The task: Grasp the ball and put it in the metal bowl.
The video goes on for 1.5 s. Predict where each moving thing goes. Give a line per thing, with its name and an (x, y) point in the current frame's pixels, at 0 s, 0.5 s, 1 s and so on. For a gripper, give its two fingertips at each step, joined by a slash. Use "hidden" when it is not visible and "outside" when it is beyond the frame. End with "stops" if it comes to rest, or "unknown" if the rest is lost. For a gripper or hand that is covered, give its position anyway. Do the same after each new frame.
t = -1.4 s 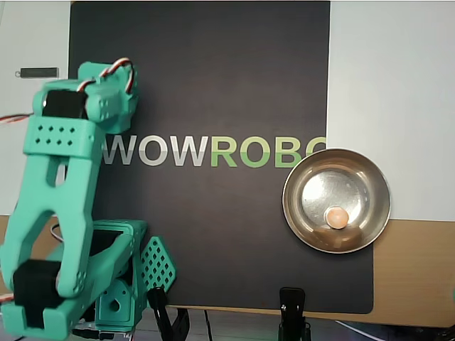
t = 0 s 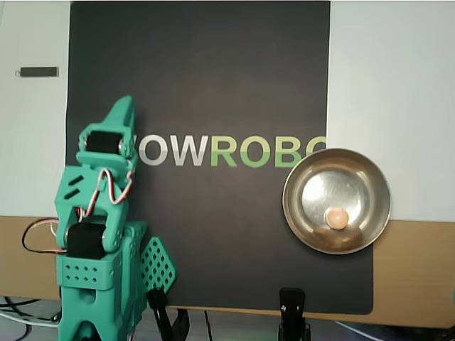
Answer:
teal gripper: (129, 97)/(129, 98) (136, 110)/(136, 111) (139, 115)/(139, 117) (139, 115)/(139, 117)

